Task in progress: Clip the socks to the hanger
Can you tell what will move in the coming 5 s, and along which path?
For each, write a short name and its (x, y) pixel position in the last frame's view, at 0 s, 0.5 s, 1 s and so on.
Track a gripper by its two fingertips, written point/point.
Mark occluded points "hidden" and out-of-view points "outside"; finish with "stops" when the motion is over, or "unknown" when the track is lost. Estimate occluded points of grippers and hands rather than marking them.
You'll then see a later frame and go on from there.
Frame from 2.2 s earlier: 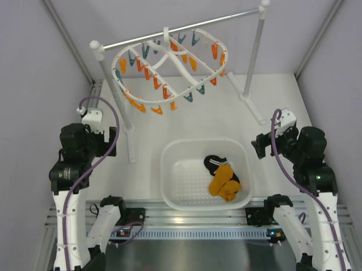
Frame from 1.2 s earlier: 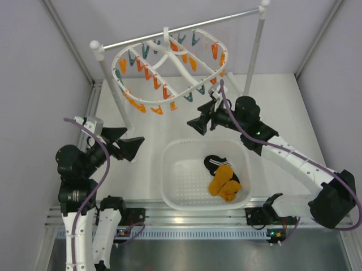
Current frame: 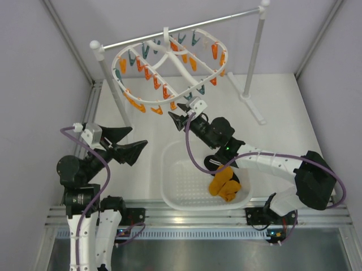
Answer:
robot's left gripper: (132, 127)/(146, 139) (134, 123)/(146, 134) (134, 115)/(145, 125) (156, 108)/(164, 117) (160, 108)/(169, 112) (160, 108)/(170, 111) (162, 104)/(170, 105) (167, 101)/(167, 101) stops
robot's right gripper: (169, 112)/(177, 104) (170, 111)/(173, 108) (166, 112)/(168, 109) (166, 117)/(168, 114) (167, 118)/(169, 115) (166, 118)/(168, 116) (166, 117)/(168, 115) (168, 117)/(171, 113) (198, 143)/(207, 124) (211, 167)/(212, 155) (221, 177)/(221, 168)

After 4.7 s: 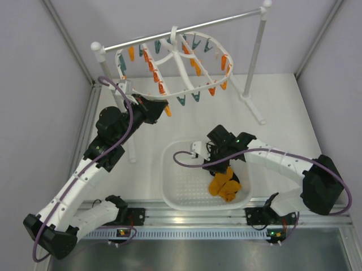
mustard orange sock: (220, 180) (220, 180) (208, 168) (204, 156) (194, 151) (183, 144) (176, 135) (179, 135) (188, 143) (195, 161) (201, 172)
robot's right gripper: (215, 172)/(216, 160) (221, 173)/(221, 172) (214, 157)/(214, 156) (209, 153)/(209, 152) (196, 149)/(196, 149) (182, 143)/(182, 143) (175, 134)/(174, 133) (174, 130)/(173, 130) (185, 150)/(185, 150) (196, 143)/(196, 143) (210, 176)/(210, 175)

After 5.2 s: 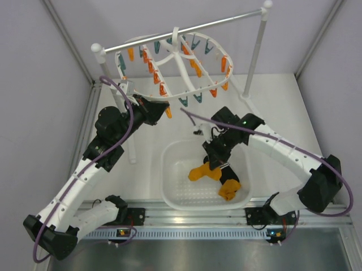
mustard orange sock: (204, 172) (200, 174) (199, 172) (201, 162) (206, 152) (202, 163) (204, 170) (206, 176) stops
robot's right gripper: (211, 169)/(211, 168) (208, 172)/(208, 172) (205, 164)/(206, 165) (207, 157)/(208, 158) (210, 150)/(211, 150) (205, 162)/(205, 161) (204, 156)/(205, 156) (207, 165)/(209, 152) (214, 159)/(219, 153) (210, 179)/(214, 171) (207, 182)/(207, 181)

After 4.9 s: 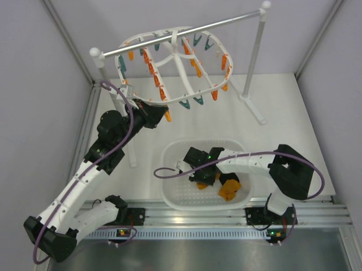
mustard orange sock: (208, 178) (203, 165) (201, 146) (190, 136) (182, 127) (179, 125) (178, 124) (176, 123) (176, 121) (179, 119) (197, 114)
robot's left gripper: (166, 108)/(166, 108) (166, 108)/(166, 108) (167, 108)/(167, 108) (168, 109)/(169, 109) (169, 110)/(169, 110) (169, 110)/(169, 110) (170, 109)/(170, 110) (169, 110)/(170, 110) (165, 115)/(174, 116) (159, 116)/(170, 117) (154, 111)/(165, 111)
robot's right gripper: (207, 184)/(208, 180) (203, 157)/(203, 156) (204, 144)/(205, 143) (194, 133)/(195, 132) (186, 123)/(187, 122) (184, 122)/(185, 121) (183, 121)/(184, 120) (182, 119)/(183, 118) (182, 119)/(183, 118) (180, 125)/(185, 119) (204, 118)/(216, 106)

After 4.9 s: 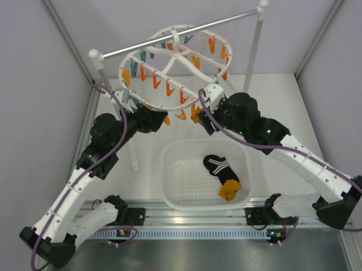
mustard orange sock: (197, 115) (192, 114) (189, 117) (194, 116) (197, 114) (200, 116) (202, 115) (205, 113) (205, 115) (199, 114) (196, 115)
robot's left gripper: (154, 111)/(166, 112) (156, 111)/(166, 112) (156, 111)/(165, 113) (157, 113)/(165, 114) (159, 115)/(165, 117) (162, 116)/(167, 119) (161, 115)/(168, 117) (162, 115)/(168, 117) (168, 122)/(171, 125) (173, 117)/(176, 121) (174, 115)/(178, 117)
robot's right gripper: (199, 120)/(211, 108) (206, 130)/(211, 120) (191, 126)/(194, 119) (172, 130)/(176, 121) (174, 117)/(180, 110) (183, 124)/(188, 117) (188, 120)/(195, 111) (183, 115)/(187, 109) (183, 118)/(186, 114) (177, 120)/(181, 115) (176, 122)/(180, 118)

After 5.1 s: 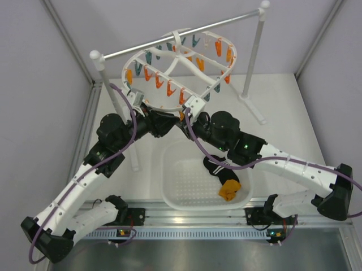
robot's right gripper: (176, 122)/(180, 118) (176, 124)/(180, 120) (177, 125)/(180, 121) (178, 123)/(182, 118) (175, 126)/(180, 120) (180, 129)/(184, 122) (176, 134)/(179, 127) (176, 128)/(178, 125) (174, 127)/(176, 124) (177, 123)/(180, 120) (177, 123)/(180, 120)

